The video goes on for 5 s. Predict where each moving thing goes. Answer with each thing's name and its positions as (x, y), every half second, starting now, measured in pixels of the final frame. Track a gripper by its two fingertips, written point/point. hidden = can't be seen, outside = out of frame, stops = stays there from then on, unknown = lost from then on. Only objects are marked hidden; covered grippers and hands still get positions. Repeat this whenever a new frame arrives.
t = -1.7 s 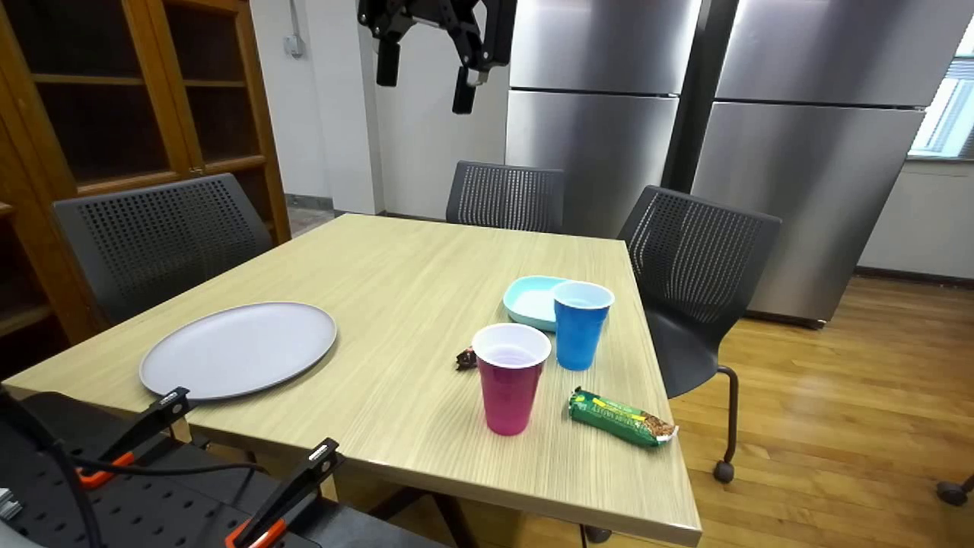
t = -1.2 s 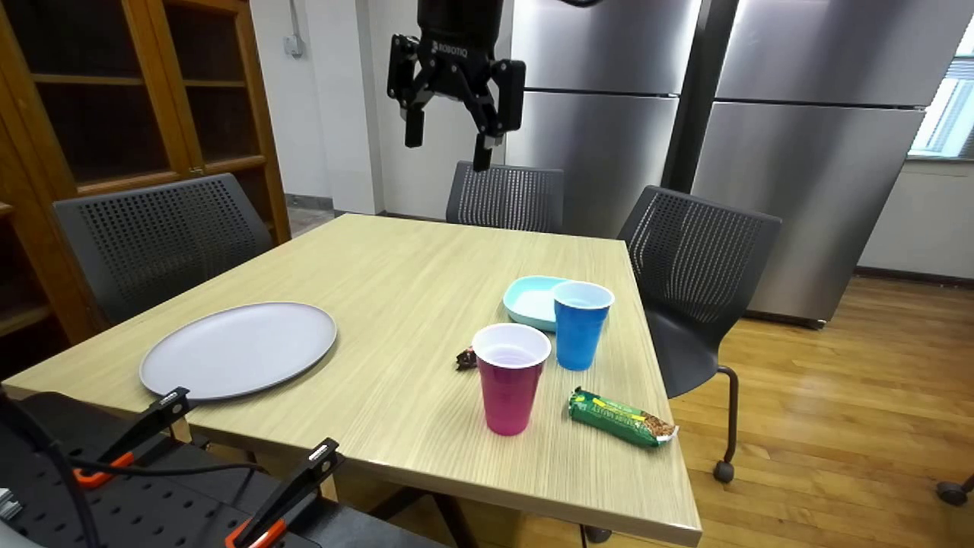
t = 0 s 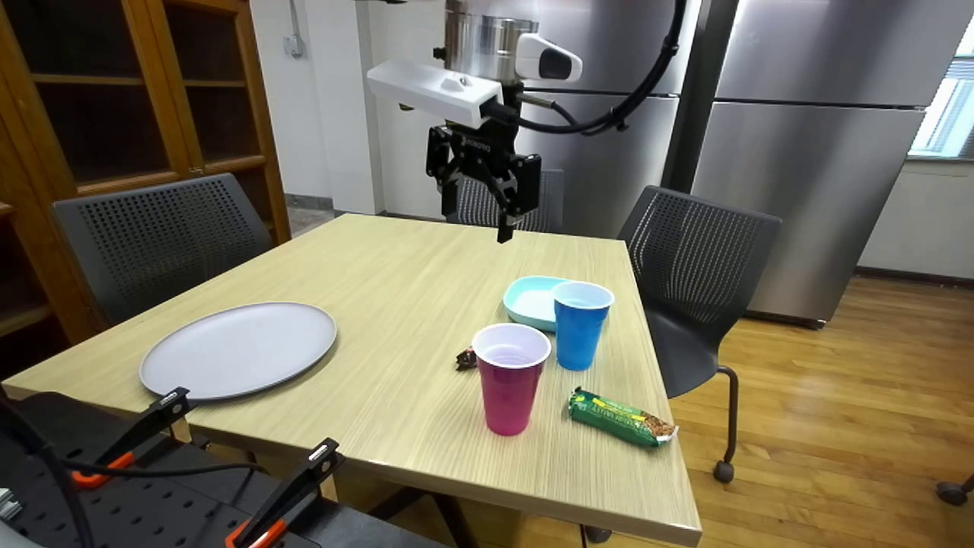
magenta plastic cup: (510, 376) (510, 376) (510, 376) (510, 376) (510, 376) (510, 376) (510, 376) (512, 376) (504, 347) (446, 309) (376, 284)
gripper: (505, 239)/(450, 216) (506, 276)/(452, 254) (505, 307)/(453, 287) (506, 324)/(453, 304) (508, 340)/(455, 320) (508, 353)/(458, 333) (496, 354)/(476, 347) (488, 351)/(486, 350) (484, 327)/(482, 326) (429, 277)/(427, 276) (351, 263)/(349, 263)

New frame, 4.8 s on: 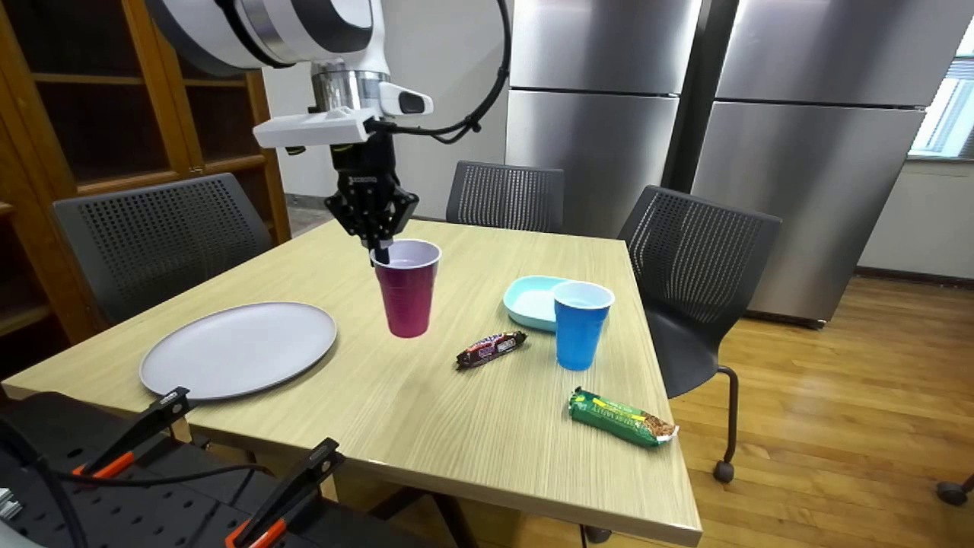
magenta plastic cup: (406, 286) (331, 280) (268, 272) (237, 280) (223, 287) (216, 292) (214, 296) stops
gripper: (383, 266)/(381, 266) (306, 261)/(303, 261) (240, 256)/(237, 257) (205, 263)/(202, 263) (196, 270)/(193, 270) (190, 273)/(187, 273) (193, 277)/(185, 278) (207, 266)/(166, 270) (209, 227)/(152, 231) (225, 199)/(170, 199) (272, 190)/(222, 186)

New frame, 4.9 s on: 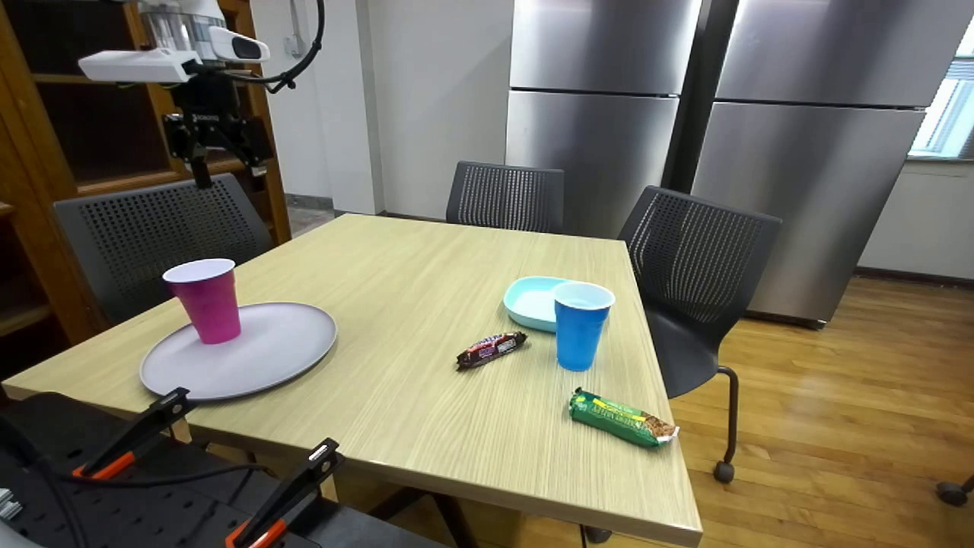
gripper: (259, 191)/(208, 188) (318, 191)/(274, 184) (383, 203)/(344, 192) (431, 214)/(389, 199) (495, 226)/(447, 211) (519, 232)/(470, 218) (515, 243)/(466, 228) (507, 283)/(461, 267) (499, 321)/(460, 305) (503, 343)/(465, 326) (508, 355)/(470, 337)

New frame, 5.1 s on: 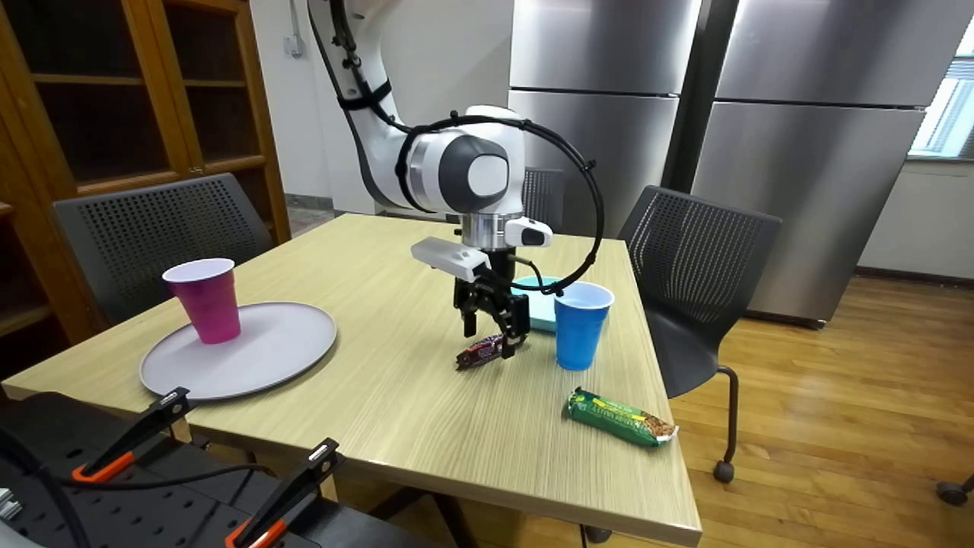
dark brown candy bar: (492, 350) (492, 350) (497, 337) (502, 324) (507, 307) (511, 273) (523, 263) (533, 271) (537, 282) (536, 293) (536, 295)
gripper: (508, 357)/(470, 339) (500, 363)/(475, 351) (491, 361)/(485, 358) (499, 351)/(493, 349) (504, 317)/(498, 316) (507, 283)/(501, 281) (518, 270)/(513, 268) (530, 280)/(525, 278) (533, 291)/(527, 288) (545, 286)/(522, 277) (557, 266)/(523, 255)

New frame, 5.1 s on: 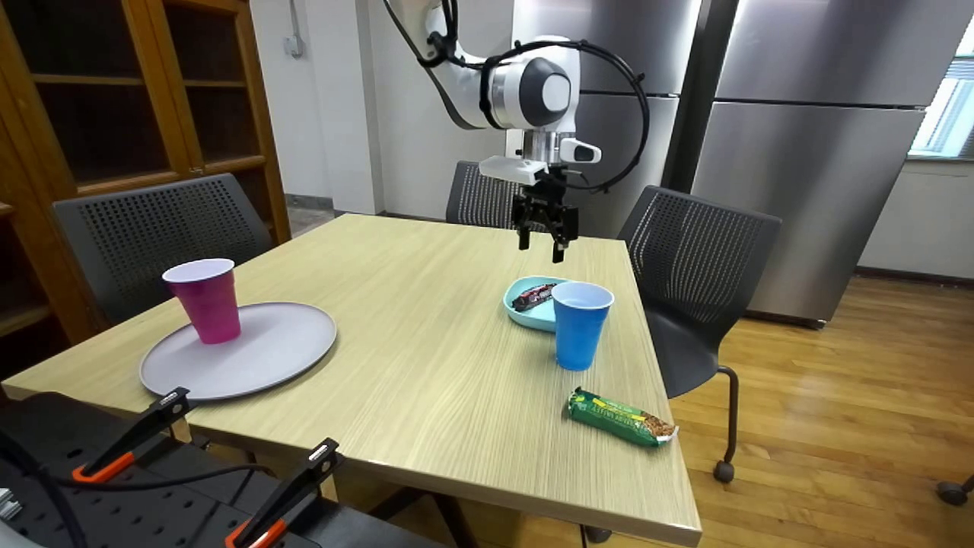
blue plastic cup: (580, 323) (580, 323) (580, 323) (580, 323) (579, 322) (571, 320) (569, 318) (577, 316) (562, 308) (520, 301) (455, 303)
gripper: (558, 263)/(525, 252) (568, 257)/(533, 244) (570, 273)/(532, 259) (571, 283)/(534, 268) (568, 300)/(531, 284) (558, 306)/(537, 296) (551, 300)/(548, 298) (559, 298)/(557, 297) (556, 288)/(553, 287) (503, 284)/(500, 283) (435, 286)/(433, 285)

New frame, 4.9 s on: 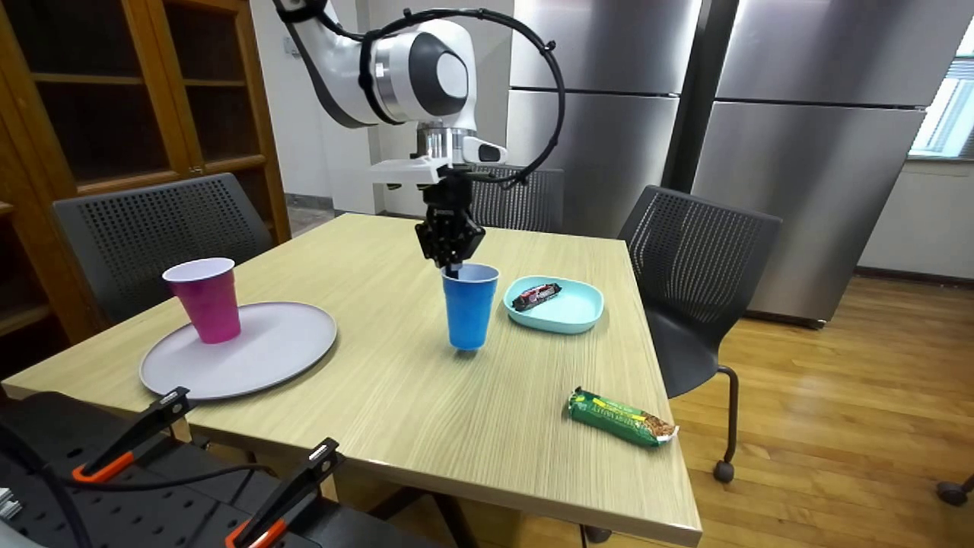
blue plastic cup: (469, 304) (417, 300) (379, 295) (339, 291) (310, 289) (292, 295) (284, 309) (280, 318) stops
gripper: (452, 286)/(449, 286) (399, 282)/(396, 281) (358, 278)/(355, 278) (317, 274)/(313, 274) (286, 273)/(282, 273) (264, 280)/(260, 280) (256, 295)/(252, 295) (263, 297)/(236, 299) (275, 288)/(211, 290) (275, 263)/(210, 256) (312, 233)/(254, 221)

